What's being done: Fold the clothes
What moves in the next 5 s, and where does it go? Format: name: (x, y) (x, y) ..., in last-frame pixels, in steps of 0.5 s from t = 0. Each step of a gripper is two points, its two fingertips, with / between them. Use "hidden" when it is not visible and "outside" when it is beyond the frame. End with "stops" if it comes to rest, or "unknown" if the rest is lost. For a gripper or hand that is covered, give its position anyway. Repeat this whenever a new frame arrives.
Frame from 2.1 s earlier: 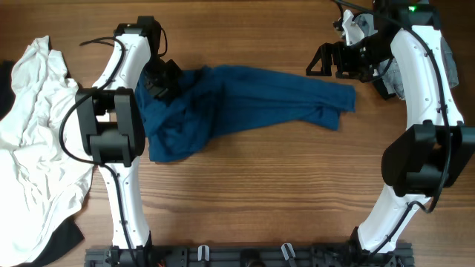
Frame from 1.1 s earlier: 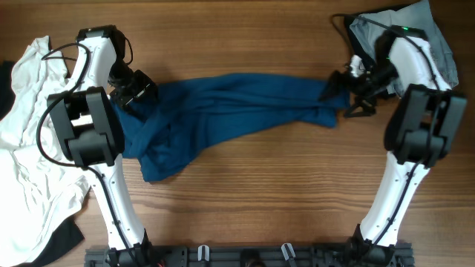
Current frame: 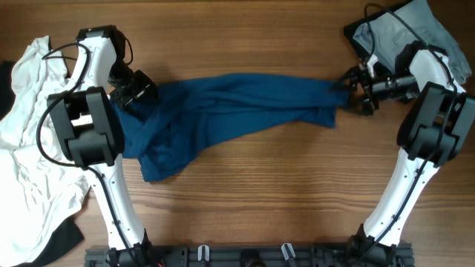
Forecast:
blue shirt: (214, 117) (215, 117) (216, 117) (223, 116) (247, 115) (258, 115) (250, 115) (239, 116) (230, 116) stops
robot's left gripper: (140, 115)/(155, 102) (140, 115)/(155, 102) (141, 115)/(156, 102) (157, 105)/(183, 87) (172, 61)/(202, 43) (171, 58)/(201, 41) (168, 57)/(199, 40) (138, 71)/(168, 51) (134, 75)/(164, 55) stops
robot's right gripper: (330, 88)/(341, 107) (314, 81)/(331, 88) (338, 82)/(339, 82) (344, 87)/(345, 87) (374, 96)/(375, 96) (373, 90)/(373, 90) (356, 85)/(357, 86) (291, 76)/(292, 76) (246, 93)/(247, 93) (233, 101)/(267, 99) (305, 104)/(308, 104)

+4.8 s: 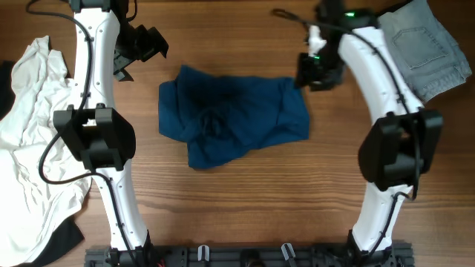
blue shirt: (229, 116) (229, 116) (230, 116) (252, 117) (263, 117) (272, 118) (279, 119) (261, 113) (238, 106) (238, 104) (245, 103)
robot's left gripper: (134, 77)/(164, 57) (134, 77)/(165, 57) (134, 79)/(165, 59) (135, 77)/(165, 57) (174, 96)/(201, 77) (207, 109)/(226, 89) (234, 97)/(234, 97) (184, 79)/(184, 79) (213, 86)/(213, 86) (213, 77)/(213, 77) (229, 69)/(229, 69)
robot's right gripper: (298, 88)/(312, 91) (285, 118)/(304, 120) (288, 121)/(302, 124) (319, 109)/(339, 127) (315, 111)/(340, 126) (322, 111)/(351, 123) (327, 99)/(353, 108) (327, 97)/(335, 99) (295, 99)/(295, 99) (292, 103)/(292, 103) (292, 103)/(292, 103)

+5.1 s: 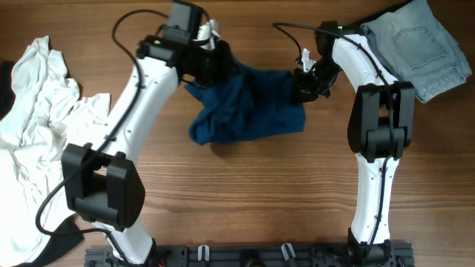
blue shirt: (246, 102) (255, 104) (264, 105) (272, 106) (278, 104) (278, 103) (278, 102) (278, 102) (279, 103) (282, 103) (283, 104)
robot's left gripper: (239, 70)/(239, 70) (266, 59)/(266, 59) (289, 69)/(289, 69) (300, 77)/(301, 77) (300, 80)/(300, 80) (303, 88)/(324, 86) (308, 73)/(340, 71) (269, 63)/(271, 62) (244, 92)/(244, 92) (254, 118)/(254, 118) (270, 129)/(270, 129)
robot's right gripper: (292, 103)/(292, 103) (292, 103)/(292, 103) (292, 103)/(292, 103) (302, 103)/(305, 104) (342, 90)/(350, 93) (339, 89)/(348, 92) (339, 88)/(351, 93) (348, 89)/(359, 94) stops

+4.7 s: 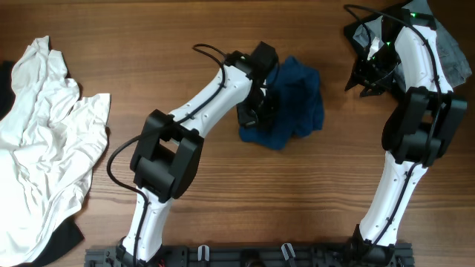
blue shirt: (284, 104) (283, 104) (283, 104) (283, 104) (285, 103) (307, 110) (320, 114) (318, 114) (311, 114) (304, 114) (299, 112)
robot's left gripper: (268, 127)/(268, 127) (280, 134)/(281, 134) (301, 129)/(301, 129) (275, 89)/(275, 89) (247, 99)/(247, 99) (298, 105)/(298, 105) (261, 109)/(293, 104) (234, 87)/(264, 77) (199, 63)/(229, 47) stops
robot's right gripper: (347, 89)/(360, 95) (346, 91)/(361, 97) (345, 93)/(362, 101) (344, 93)/(363, 101) (344, 93)/(363, 101) (344, 93)/(363, 101) (347, 94)/(371, 104) (371, 90)/(394, 112) (358, 82)/(373, 104) (326, 99)/(339, 119) (320, 112)/(320, 112)

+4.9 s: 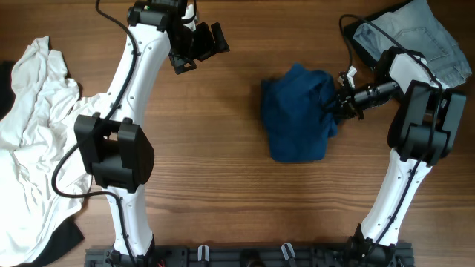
blue shirt: (298, 113) (303, 108) (311, 97) (332, 68) (358, 51) (389, 53) (405, 55) (418, 48) (413, 44) (408, 39) (394, 28)
robot's left gripper: (197, 64)/(228, 50) (196, 68)/(227, 53) (196, 62)/(227, 48) (189, 60)/(221, 46) (179, 59)/(212, 47) (175, 77)/(207, 66) (175, 80)/(207, 67) (175, 82)/(207, 69) (177, 84)/(208, 70) (178, 82)/(210, 69) (179, 80)/(210, 67)
robot's right gripper: (320, 111)/(320, 112) (318, 106)/(319, 106) (332, 88)/(333, 88) (331, 77)/(332, 77) (371, 36)/(373, 36) (404, 38)/(406, 38) (429, 40)/(431, 40) (459, 24)/(461, 24) (468, 47)/(469, 48) (417, 24)/(418, 25) outside

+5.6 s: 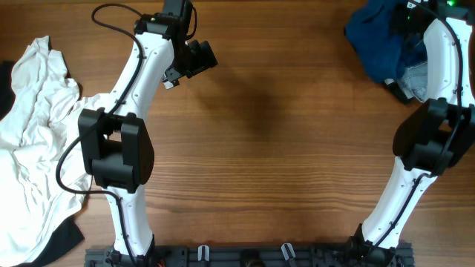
blue shirt: (391, 40) (405, 43) (420, 46) (430, 47) (429, 47) (428, 47) (435, 48) (443, 51) (441, 51) (437, 51) (433, 51)
robot's left gripper: (179, 81)/(210, 66) (180, 81)/(211, 66) (181, 82)/(211, 67) (181, 83)/(211, 67) (181, 79)/(212, 64) (182, 79)/(212, 64) (181, 88)/(211, 73) (181, 90)/(211, 75) (182, 91)/(212, 76) (183, 88)/(213, 72) (181, 87)/(211, 72)
robot's right gripper: (401, 21)/(402, 21) (451, 40)/(452, 40) (463, 54)/(469, 58) (473, 64)/outside outside (402, 36)/(403, 36) (427, 62)/(427, 62) (444, 76)/(444, 76) (416, 73)/(416, 73) (422, 66)/(422, 66) (466, 19)/(466, 19)

